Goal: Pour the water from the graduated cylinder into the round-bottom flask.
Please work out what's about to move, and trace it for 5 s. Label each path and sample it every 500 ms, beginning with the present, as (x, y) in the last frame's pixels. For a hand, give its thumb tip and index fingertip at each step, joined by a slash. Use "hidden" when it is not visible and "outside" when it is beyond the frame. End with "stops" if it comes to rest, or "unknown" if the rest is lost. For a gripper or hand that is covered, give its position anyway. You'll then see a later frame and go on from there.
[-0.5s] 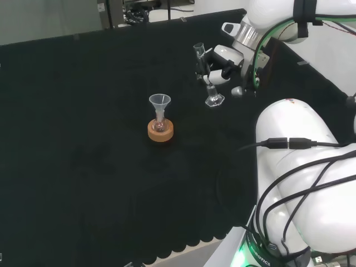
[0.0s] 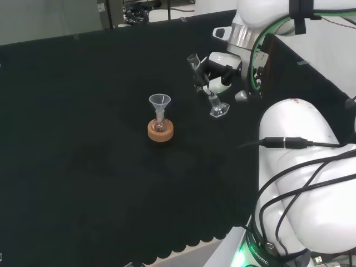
clear glass graduated cylinder: (206, 85) (201, 92) (195, 99) (197, 100) (198, 101) (198, 103) (199, 103) (199, 102) (199, 100) stops
white and black robot hand: (200, 91)/(197, 78) (195, 98)/(190, 86) (189, 106)/(184, 94) (192, 109)/(185, 96) (195, 110)/(187, 97) (194, 111)/(186, 99) (195, 111)/(186, 99) (195, 110)/(186, 99) (195, 108)/(186, 98) stops

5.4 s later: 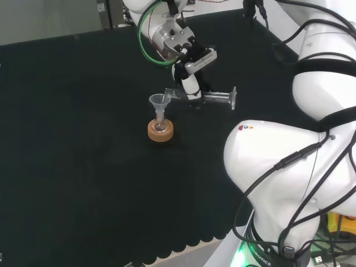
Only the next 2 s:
white and black robot hand: (197, 105)/(188, 95) (197, 103)/(188, 94) (197, 102)/(188, 93) (194, 100)/(186, 90) (193, 99)/(185, 87)

